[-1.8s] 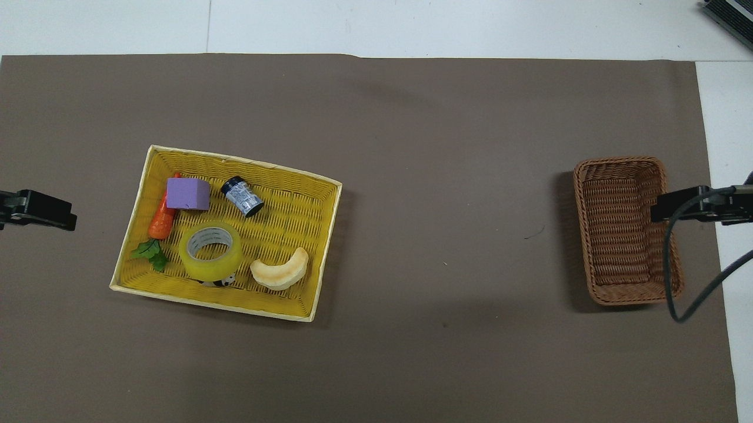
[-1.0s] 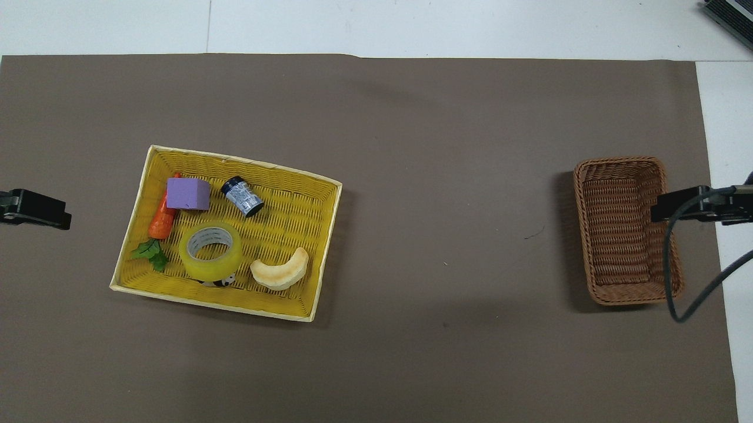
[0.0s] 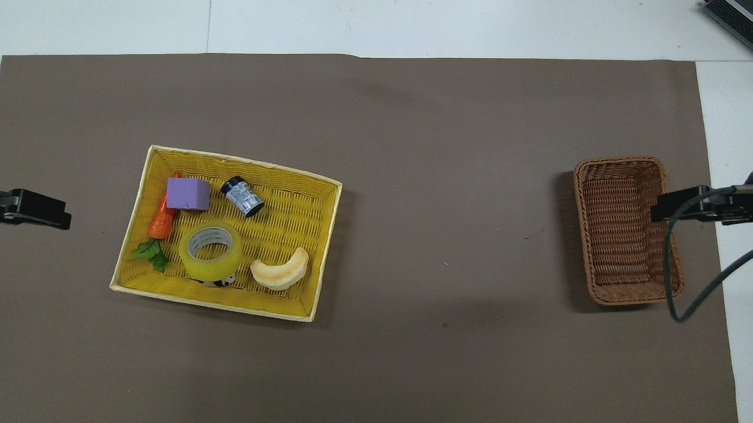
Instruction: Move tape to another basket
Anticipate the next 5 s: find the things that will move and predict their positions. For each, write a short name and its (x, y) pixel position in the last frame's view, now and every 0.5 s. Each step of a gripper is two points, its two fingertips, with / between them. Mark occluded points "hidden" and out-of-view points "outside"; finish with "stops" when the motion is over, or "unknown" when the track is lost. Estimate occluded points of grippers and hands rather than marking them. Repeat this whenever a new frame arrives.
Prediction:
yellow tape roll: (211, 250) (211, 250) (211, 250) (211, 250) (211, 250) (211, 250) (207, 255) (195, 222) (219, 208) (255, 199) (363, 225)
robot's left gripper: (62, 221)/outside (80, 212)/(16, 213) (106, 208)/(46, 211) (128, 203)/(72, 216) (172, 220)/(123, 234) (205, 252)/(163, 261) (195, 267)/(182, 269) (182, 229)/(170, 231) (195, 204)/(184, 209) (300, 230)/(288, 235) (386, 242)/(374, 246)
robot's right gripper: (725, 216)/(658, 213) (725, 216)/(658, 213) (725, 216)/(658, 213) (725, 216)/(658, 213) (725, 216)/(658, 213) (725, 216)/(658, 213) (725, 216)/(658, 213) (725, 216)/(658, 213) (725, 216)/(658, 213) (725, 214)/(658, 211) (649, 218)/(595, 215)

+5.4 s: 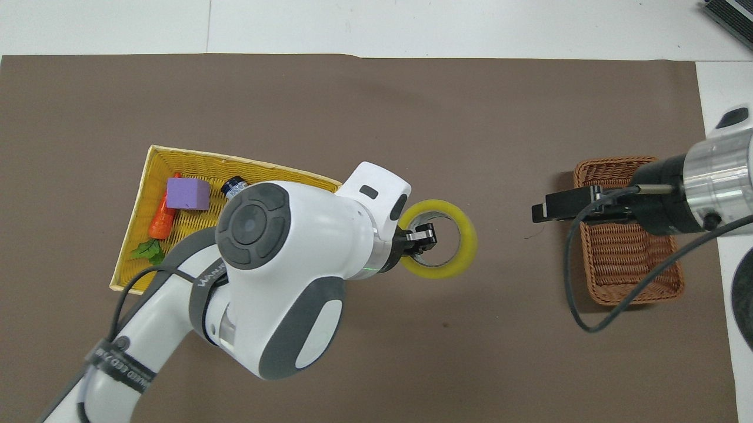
yellow tape roll: (437, 239) (465, 246) (508, 244) (516, 247) (525, 230) (593, 227) (626, 224) (629, 226) (625, 228) (626, 229) (633, 226)
robot's left gripper: (421, 245)/(409, 249) (458, 245)/(446, 248) (485, 245)/(472, 248) (497, 245)/(480, 248) (484, 235)/(424, 248) (359, 203)/(304, 213) (236, 178)/(181, 179) (191, 172)/(136, 172) (180, 170)/(125, 172) (157, 171)/(102, 173) (109, 185)/(49, 186)
robot's right gripper: (582, 216)/(533, 213) (552, 231)/(506, 231) (548, 226)/(504, 228) (530, 230)/(510, 231) (526, 230)/(525, 230) (608, 231)/(608, 231) (634, 226)/(634, 226) (636, 222)/(636, 222) (635, 230)/(625, 229) (653, 229)/(622, 226) (675, 192)/(639, 189)

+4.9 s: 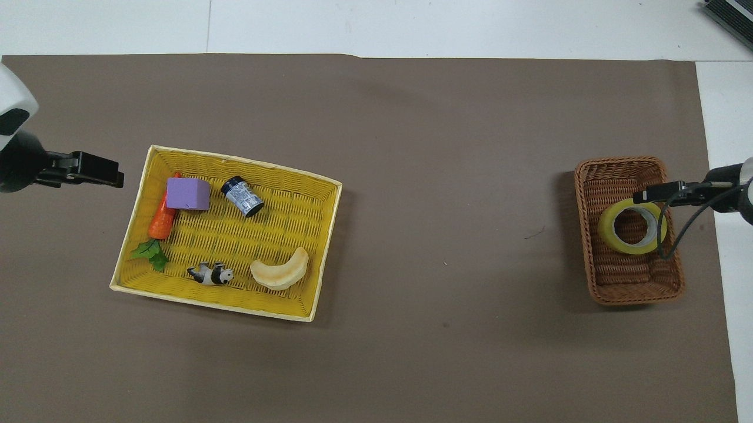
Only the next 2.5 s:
robot's left gripper: (116, 180)/(57, 180) (91, 191)/(28, 188) (74, 200)/(6, 196) (67, 209)/outside (56, 209)/outside (56, 209)/outside
robot's right gripper: (672, 198)/(637, 195) (674, 171)/(629, 168) (658, 202)/(602, 189) (705, 209)/(641, 194) outside/(697, 204) outside/(701, 213)

